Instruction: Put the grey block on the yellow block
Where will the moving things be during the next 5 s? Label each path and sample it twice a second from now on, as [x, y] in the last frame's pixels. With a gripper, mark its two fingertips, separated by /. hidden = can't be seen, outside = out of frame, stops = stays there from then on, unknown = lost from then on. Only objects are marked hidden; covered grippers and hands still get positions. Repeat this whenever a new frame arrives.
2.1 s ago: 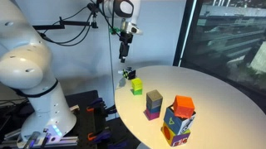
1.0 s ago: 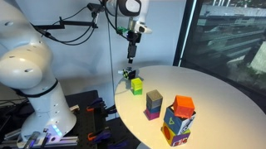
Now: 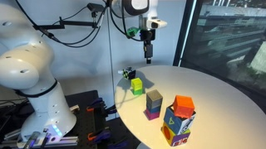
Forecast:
gripper: [148, 64]/[146, 59] [152, 69]/[150, 63] [154, 76]/[151, 69] [157, 82]/[151, 74] [159, 88]/[150, 79] [159, 89]/[150, 80] [158, 89]/[150, 80] [159, 92]/[150, 83] [158, 98]/[149, 87] [158, 104]/[149, 92] [157, 106]/[150, 97]

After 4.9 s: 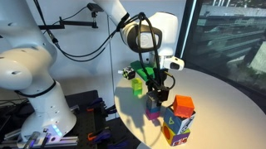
grey block: [154, 99] [155, 97] [153, 90] [148, 83] [143, 78] [139, 76] stops
gripper: [158, 106]/[150, 96] [156, 103]/[151, 97] [155, 96]/[150, 90] [149, 88]/[145, 84] [145, 82]/[141, 78] [140, 80]/[137, 77] [140, 81]/[137, 78] [141, 80]/[138, 77] [141, 80]/[138, 77] [141, 80]/[138, 77] [139, 80]/[136, 78]

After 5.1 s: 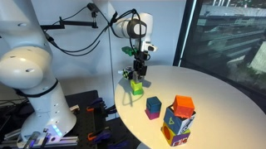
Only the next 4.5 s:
gripper: [139, 80]/[136, 78] [139, 80]/[136, 77] [140, 81]/[135, 77] [141, 80]/[135, 75] [142, 77]/[136, 71] [142, 73]/[137, 68] [140, 71]/[134, 66] [134, 67]/[128, 62] [135, 61]/[127, 56] [136, 60]/[128, 55]

